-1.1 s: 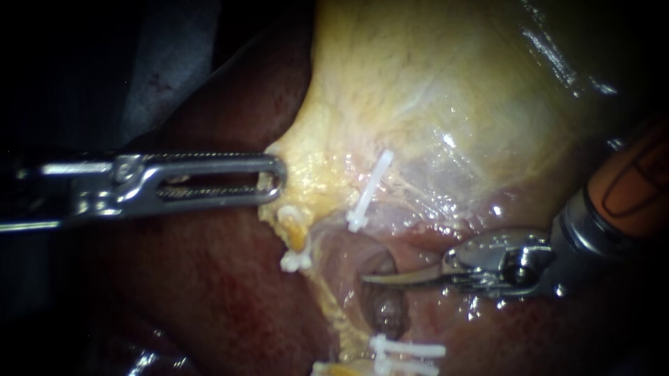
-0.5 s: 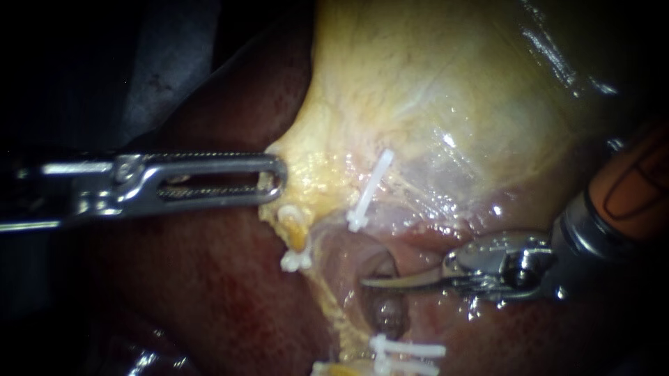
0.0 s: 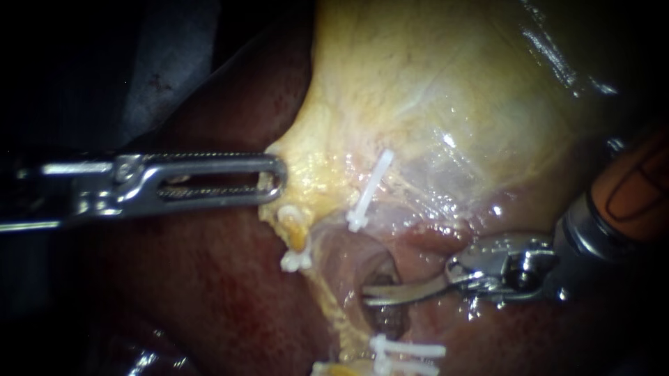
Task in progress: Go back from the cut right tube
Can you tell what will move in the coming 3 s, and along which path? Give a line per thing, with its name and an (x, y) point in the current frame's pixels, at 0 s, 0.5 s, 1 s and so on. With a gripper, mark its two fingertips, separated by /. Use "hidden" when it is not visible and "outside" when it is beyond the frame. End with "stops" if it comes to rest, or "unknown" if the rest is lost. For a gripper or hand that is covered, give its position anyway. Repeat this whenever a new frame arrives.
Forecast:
yellow gallbladder: (439, 111) (439, 111) (439, 111) (439, 111) (440, 111) (446, 112) (454, 115)
left gripper: (286, 176)/(279, 183) (286, 176)/(279, 183) (286, 176)/(279, 182) (286, 175)/(278, 181) (288, 178)/(281, 184) (305, 190)/(298, 196) (341, 210)/(333, 217)
right gripper: (363, 289)/(366, 302) (371, 276)/(377, 307) (410, 257)/(417, 288) (446, 214)/(455, 248) (462, 186)/(474, 230) stops

